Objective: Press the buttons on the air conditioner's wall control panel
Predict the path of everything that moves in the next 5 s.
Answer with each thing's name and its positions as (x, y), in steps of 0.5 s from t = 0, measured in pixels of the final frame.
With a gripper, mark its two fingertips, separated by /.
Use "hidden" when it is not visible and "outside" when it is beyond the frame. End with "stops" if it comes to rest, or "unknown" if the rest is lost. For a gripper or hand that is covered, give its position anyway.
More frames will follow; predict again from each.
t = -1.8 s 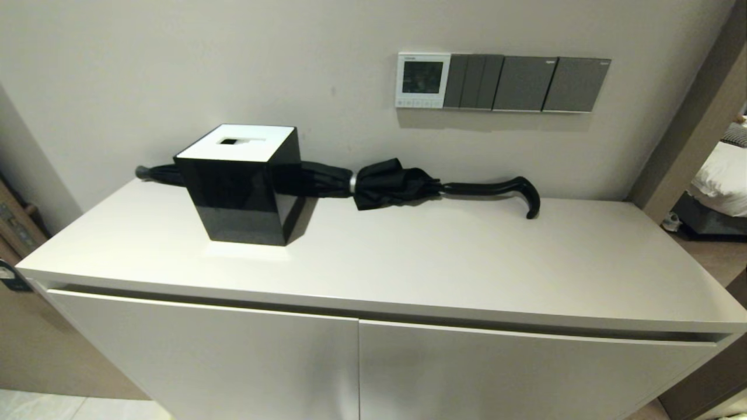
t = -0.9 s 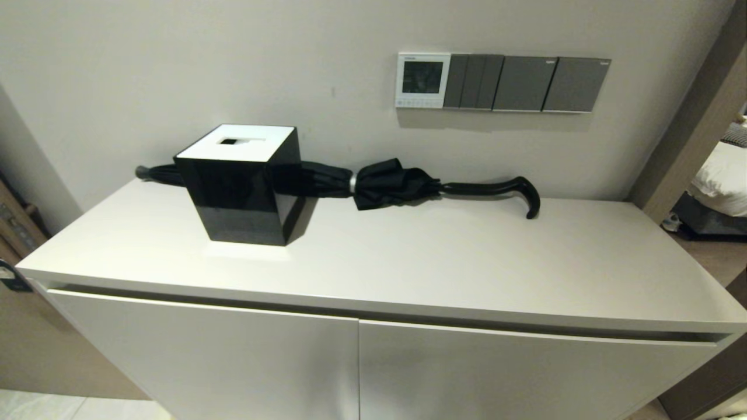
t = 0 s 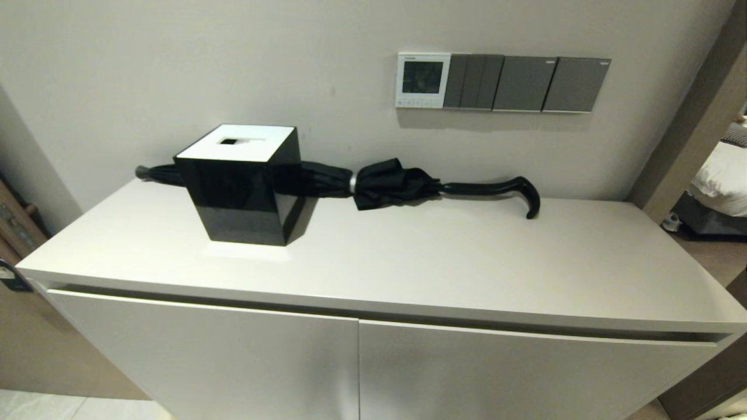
robot's right gripper: outside (604, 248)/(605, 246) outside outside (504, 34)/(506, 34) (469, 40)/(471, 40) (449, 77)/(451, 77) (434, 93)/(436, 93) (436, 101)/(438, 101) (432, 97)/(433, 97) (426, 102)/(428, 102)

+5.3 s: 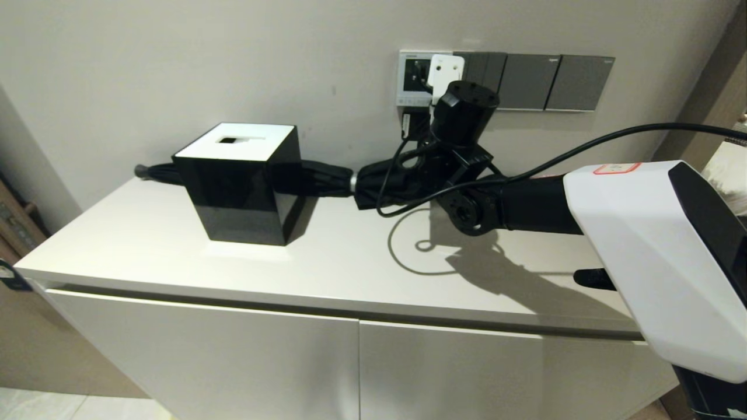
robot's right gripper: (430, 98)/(432, 98) (429, 99)/(431, 99) (429, 101)/(431, 101) (428, 103)/(430, 103) (431, 100)/(433, 100) (429, 99)/(430, 99) (425, 101)/(427, 101) (417, 99)/(419, 99) (411, 95)/(413, 94) (404, 102)/(406, 102) (399, 104)/(400, 103)

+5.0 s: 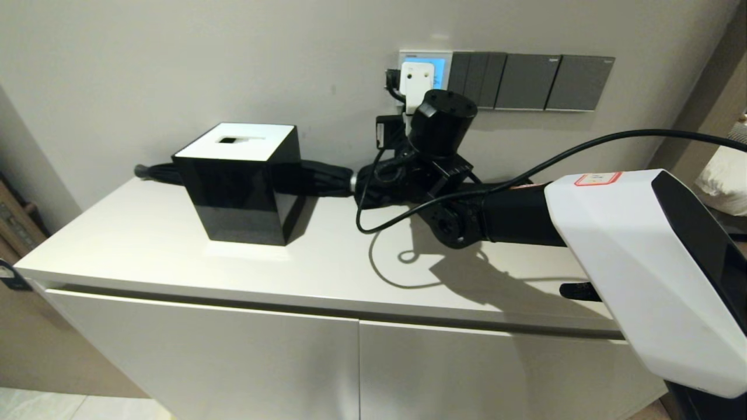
robot's right gripper: (399, 104)/(400, 103) (402, 102)/(405, 101) (408, 99)/(410, 99) (412, 100)/(413, 100) stops

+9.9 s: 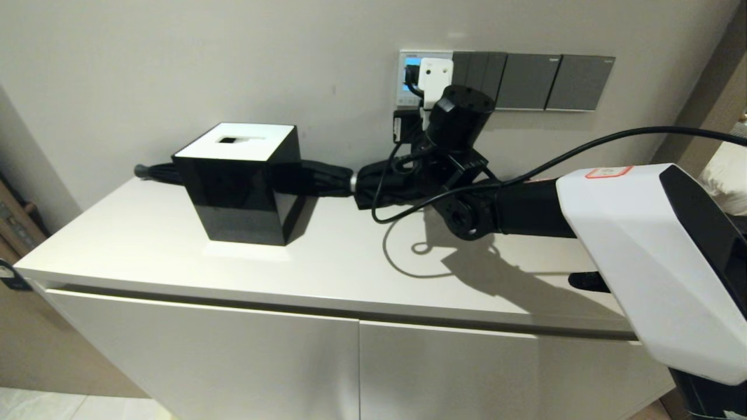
robot's right gripper: (415, 98)/(417, 98) (411, 71)/(414, 71) (504, 45)/(507, 45) outside outside outside outside outside stops

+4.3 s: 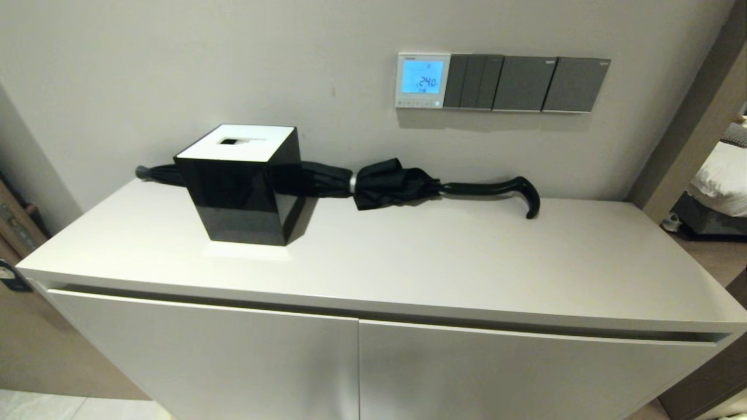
robot's right gripper: outside outside outside outside outside outside (645, 94)/(647, 94) (563, 86)/(565, 87) (513, 91)/(515, 90) (497, 98)/(500, 97) (480, 108)/(482, 108)

